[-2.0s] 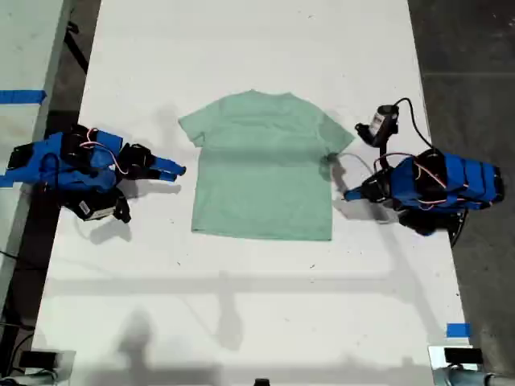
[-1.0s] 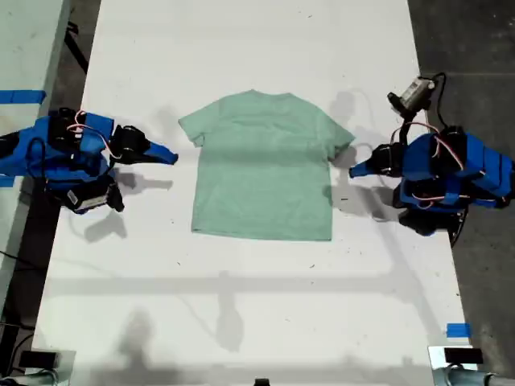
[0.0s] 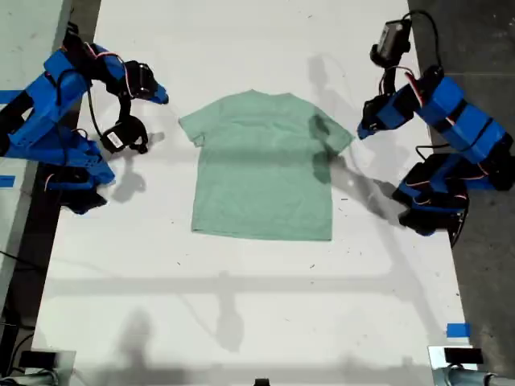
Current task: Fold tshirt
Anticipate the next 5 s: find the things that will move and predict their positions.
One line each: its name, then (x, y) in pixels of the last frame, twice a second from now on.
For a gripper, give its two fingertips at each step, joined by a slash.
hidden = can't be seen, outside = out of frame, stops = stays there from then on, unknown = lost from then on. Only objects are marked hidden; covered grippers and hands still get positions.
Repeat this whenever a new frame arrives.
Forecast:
mint green t-shirt: (264, 165) (264, 165) (265, 165) (271, 166) (268, 167) (265, 168) (264, 168) (264, 168) (264, 168) (262, 166) (253, 161)
robot's left gripper: (165, 102)/(165, 102) (176, 106)/(181, 106) (182, 109)/(189, 109) (182, 109)/(189, 109) (182, 109)/(189, 109) (183, 112)/(191, 112) (183, 113)/(194, 113) (186, 111)/(204, 112) (193, 114)/(210, 115) (198, 116)/(200, 117) (187, 99)/(187, 99)
robot's right gripper: (362, 134)/(361, 134) (362, 132)/(348, 133) (354, 131)/(340, 134) (352, 135)/(351, 135) (343, 121)/(342, 121) (289, 127)/(288, 127) (283, 139)/(257, 146) (313, 142)/(291, 150) (327, 146)/(307, 152) (335, 148)/(316, 153) (343, 149)/(326, 154)

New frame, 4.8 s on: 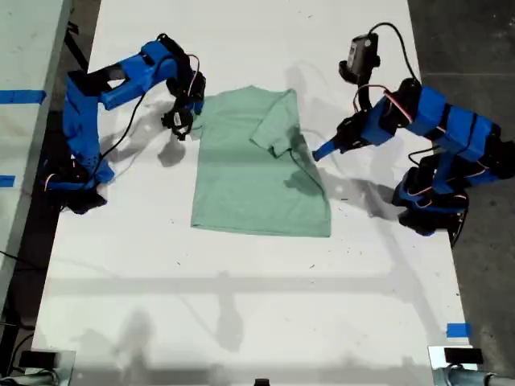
mint green t-shirt: (257, 163) (247, 157) (250, 159) (251, 159) (251, 159) (251, 159) (254, 159) (258, 159) (257, 160) (255, 161) (253, 162)
robot's left gripper: (196, 109)/(197, 109) (203, 100)/(204, 100) (248, 110)/(248, 110) (249, 103)/(270, 107) (216, 142)/(233, 146) (197, 169)/(213, 171) (199, 170)/(215, 172) stops
robot's right gripper: (340, 149)/(322, 154) (342, 149)/(325, 153) (343, 151)/(326, 154) (342, 154)/(324, 158) (342, 165)/(325, 171) (335, 179)/(318, 186) (331, 191)/(315, 197) (323, 188)/(322, 188) (330, 187)/(330, 187) (301, 186)/(301, 186) (277, 205)/(256, 216)

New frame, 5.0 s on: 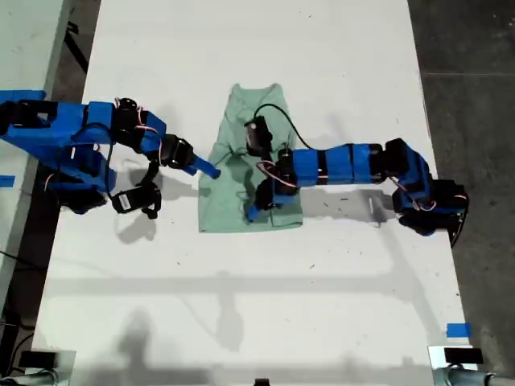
mint green t-shirt: (253, 162) (253, 162) (253, 162) (253, 162) (250, 163) (240, 164) stops
robot's left gripper: (197, 173)/(213, 176) (191, 170)/(207, 173) (192, 170)/(208, 172) (191, 184)/(209, 187) (202, 188)/(205, 188) (186, 178)/(186, 179) (224, 189)/(224, 190) (223, 180)/(242, 186) (191, 173)/(206, 175) (187, 192)/(201, 196) (192, 207)/(206, 212)
robot's right gripper: (277, 205)/(256, 216) (303, 186)/(286, 195) (329, 184)/(315, 191) (331, 183)/(317, 190) (337, 186)/(325, 192) (339, 186)/(327, 191) (338, 187)/(327, 191) (339, 189)/(327, 194) (317, 196)/(299, 204) (289, 203)/(267, 212) (286, 210)/(265, 219)

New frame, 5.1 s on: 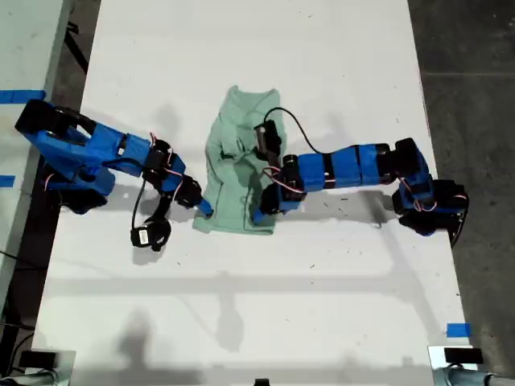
mint green t-shirt: (243, 162) (243, 162) (244, 171) (253, 198) (253, 175) (256, 157) stops
robot's left gripper: (192, 208)/(205, 213) (198, 217)/(199, 217) (205, 227)/(205, 227) (216, 251)/(216, 252) (229, 192)/(230, 193) (228, 125)/(233, 126) (182, 67)/(207, 58) (180, 114)/(186, 112) (180, 172)/(180, 172) stops
robot's right gripper: (282, 211)/(262, 220) (276, 218)/(261, 224) (276, 227)/(276, 227) (294, 244)/(293, 245) (276, 196)/(275, 196) (281, 135)/(275, 137) (351, 93)/(325, 89) (368, 150)/(359, 148) (355, 198)/(355, 198) (322, 181)/(322, 181) (287, 180)/(287, 180)

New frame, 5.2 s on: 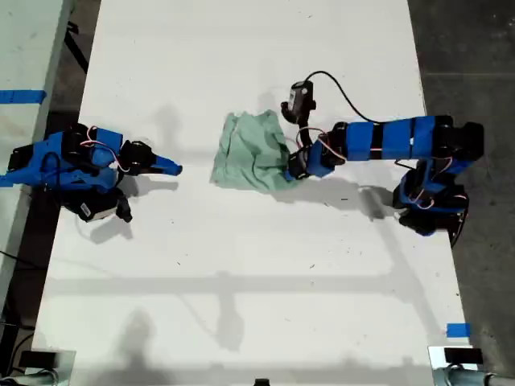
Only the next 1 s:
robot's right gripper: (288, 175)/(288, 175) (289, 106)/(289, 106) (340, 106)/(340, 106)

